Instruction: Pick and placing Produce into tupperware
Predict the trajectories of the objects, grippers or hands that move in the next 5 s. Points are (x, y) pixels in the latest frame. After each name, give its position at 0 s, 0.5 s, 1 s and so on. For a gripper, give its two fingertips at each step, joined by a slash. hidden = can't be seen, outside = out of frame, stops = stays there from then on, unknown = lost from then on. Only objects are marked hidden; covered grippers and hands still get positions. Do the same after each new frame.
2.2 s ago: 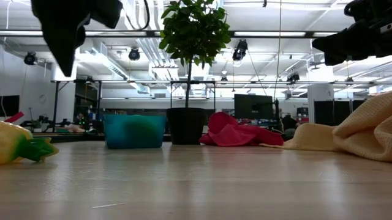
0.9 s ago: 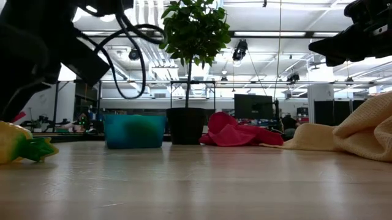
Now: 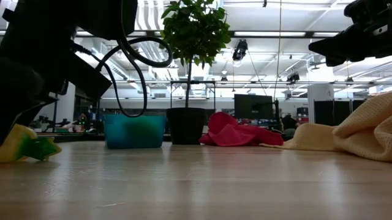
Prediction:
yellow toy pineapple: (26, 144) (32, 134) (85, 110) (138, 85) (133, 108) (128, 131) (127, 136) stops
robot's left gripper: outside (6, 122)/outside (103, 75)/(102, 77) (134, 75)/(137, 82) (128, 97)/(129, 105) (123, 102)/(124, 113) (138, 94)/(139, 103) (214, 1)/outside outside outside outside

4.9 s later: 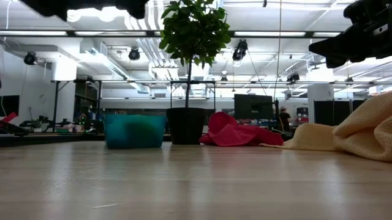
robot's left gripper: outside (149, 12)/(149, 12) (122, 26)/(122, 26) (114, 46)/(114, 46) (97, 50)/(97, 50) (95, 56)/(95, 56) (95, 54)/(95, 54) (97, 50)/(97, 50) stops
robot's right gripper: (308, 49)/(308, 49) (308, 50)/(308, 50) (308, 49)/(308, 49) (305, 54)/(305, 54) (311, 65)/(311, 65) stops

